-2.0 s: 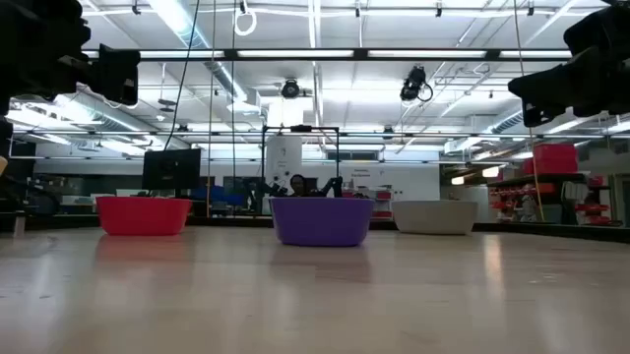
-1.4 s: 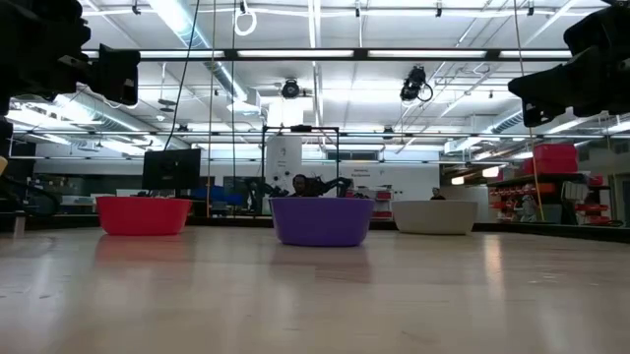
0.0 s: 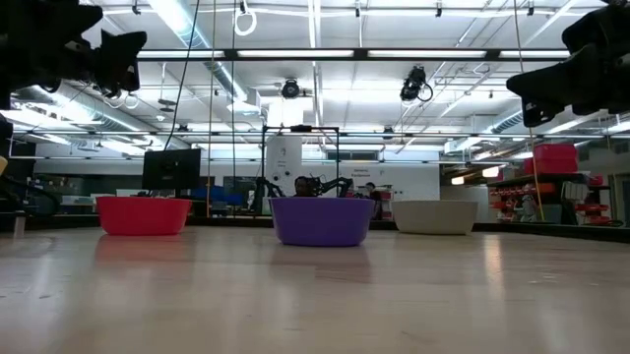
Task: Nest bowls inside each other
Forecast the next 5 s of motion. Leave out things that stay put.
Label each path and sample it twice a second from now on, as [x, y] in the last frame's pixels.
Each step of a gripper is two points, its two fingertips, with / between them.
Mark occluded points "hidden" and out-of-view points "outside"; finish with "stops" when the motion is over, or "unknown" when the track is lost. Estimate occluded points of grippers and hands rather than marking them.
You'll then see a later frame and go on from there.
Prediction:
purple bowl: [321, 221] [321, 221] [321, 221] [321, 221] [321, 221] [321, 221] [321, 221] [321, 221] [330, 221] [340, 221] [344, 221]
robot's left gripper: [144, 37]/[102, 14] [147, 30]/[108, 8] [157, 37]/[126, 15] [162, 57]/[135, 35] [174, 96]/[158, 82] [181, 97]/[168, 83] [182, 99]/[171, 86] stops
robot's right gripper: [511, 84]/[508, 86] [510, 70]/[507, 73] [512, 55]/[509, 59] [500, 96]/[498, 98] [483, 127]/[483, 129] [470, 155]/[471, 159] [425, 121]/[423, 134] [349, 187]/[351, 193] [348, 198]/[352, 203] [357, 195]/[360, 200] [366, 208]/[370, 212]

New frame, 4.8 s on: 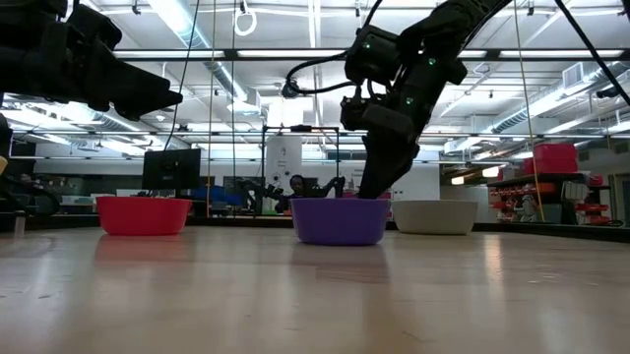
purple bowl: [340, 221] [351, 221] [358, 219] [380, 163] [411, 180] [431, 196] hidden hidden hidden hidden hidden
robot's left gripper: [182, 98]/[170, 86] [181, 102]/[169, 91] [181, 102]/[169, 91] [180, 106]/[168, 95] [181, 105]/[169, 94] [181, 106]/[169, 94] [180, 107]/[169, 96] stops
robot's right gripper: [362, 199]/[366, 203] [367, 213]/[368, 216] [360, 203]/[360, 203] [386, 144]/[386, 144] [431, 158]/[431, 158] [439, 190]/[439, 190] [424, 190]/[428, 191] [415, 183]/[426, 185] [473, 130]/[478, 145] outside outside

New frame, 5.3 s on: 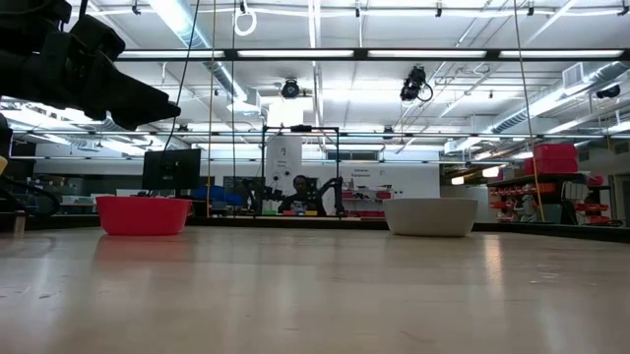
blue bowl: hidden hidden hidden [586, 172] [425, 188] [418, 174] [421, 177] [432, 193] [441, 198] hidden hidden
robot's left gripper: [180, 111]/[168, 100] [180, 111]/[168, 100] [179, 112]/[168, 101] [179, 114]/[167, 103] [178, 117]/[166, 106] [178, 119]/[166, 108] [178, 119]/[165, 108] [177, 119]/[165, 108] [177, 119]/[165, 108] [177, 119]/[165, 108] [173, 151]/[170, 144]
robot's right gripper: outside outside outside outside [431, 160]/[431, 160] [425, 120]/[425, 120] [439, 164]/[439, 164] [452, 187]/[452, 187] [458, 190]/[459, 190] [440, 185]/[450, 186] [374, 139]/[380, 149]

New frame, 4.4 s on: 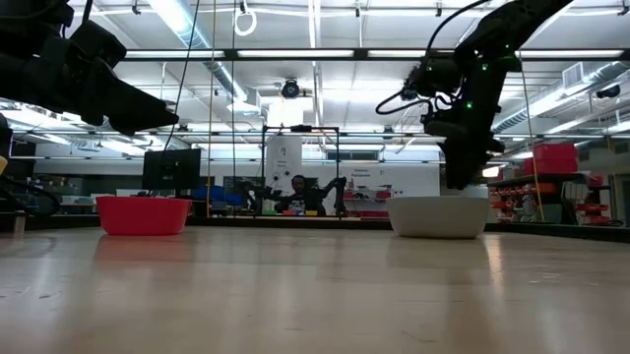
red bowl: [143, 215] [143, 215] [143, 215] [181, 198] [220, 181] [306, 178] [352, 169] [352, 171] [361, 166] [376, 164] [393, 173]
robot's left gripper: [177, 119]/[165, 108] [174, 141]/[172, 134] [171, 182]/[171, 177] [177, 217]/[181, 220] [229, 182]/[229, 182] [322, 185]/[322, 185] [360, 171]/[360, 171] [359, 174]/[359, 174] [366, 168]/[366, 168] [389, 131]/[390, 137] [361, 103]/[365, 120]
robot's right gripper: [450, 189]/[460, 190] [375, 142]/[382, 151] [376, 136]/[381, 146] [379, 136]/[383, 145] [371, 126]/[374, 136] [358, 107]/[362, 122] [377, 135]/[383, 148] [382, 128]/[388, 139] [385, 158]/[391, 165] [391, 164]/[391, 164] [407, 175]/[407, 175]

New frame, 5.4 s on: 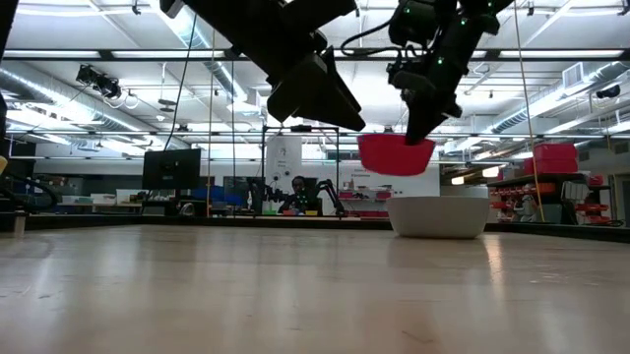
red bowl: [396, 154] [437, 178] [439, 200] [440, 213] stops
yellow bowl: [1, 167] [1, 167] [1, 167] [1, 167] [1, 167] [1, 167] [2, 169] [60, 182] [277, 195] [362, 162] [384, 150]
robot's left gripper: [359, 108]/[363, 125] [360, 111]/[363, 126] [361, 113]/[365, 127] [352, 120]/[355, 136] [207, 153]/[189, 171] [46, 51]/outside [24, 180]/outside [57, 207]/[50, 207] [312, 156]/[312, 156] [353, 130]/[353, 130] [366, 106]/[366, 106]
robot's right gripper: [409, 148]/[409, 148] [450, 171]/[450, 171] [454, 193]/[455, 193] [447, 191]/[460, 190] [386, 130]/[396, 136] [380, 99]/[390, 112] [393, 73]/[401, 92] [403, 62]/[408, 83] [374, 60]/[382, 86] [376, 120]/[388, 133] [393, 153]/[405, 158]

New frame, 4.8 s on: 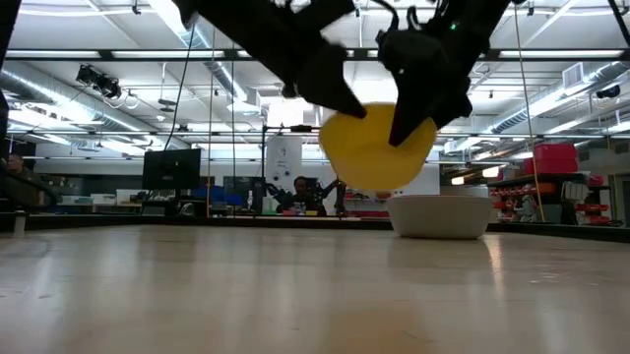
yellow bowl: [377, 147] [394, 156] [410, 165] [419, 143] [428, 140] [435, 166] [439, 193] stops
robot's left gripper: [364, 112]/[364, 112] [363, 107]/[364, 108] [327, 85]/[334, 91] [299, 143]/[304, 152] [287, 169]/[293, 176] [289, 168]/[294, 174] [289, 168]/[294, 175] [289, 169]/[294, 175] [285, 176]/[289, 183] stops
robot's right gripper: [391, 143]/[403, 150] [398, 158]/[399, 158] [423, 166]/[423, 166] [423, 140]/[423, 140] [439, 146]/[439, 146] [449, 183]/[449, 183] [453, 208]/[453, 208] [446, 208]/[456, 209] [438, 203]/[449, 203] [432, 175]/[443, 175] [455, 202]/[467, 198]

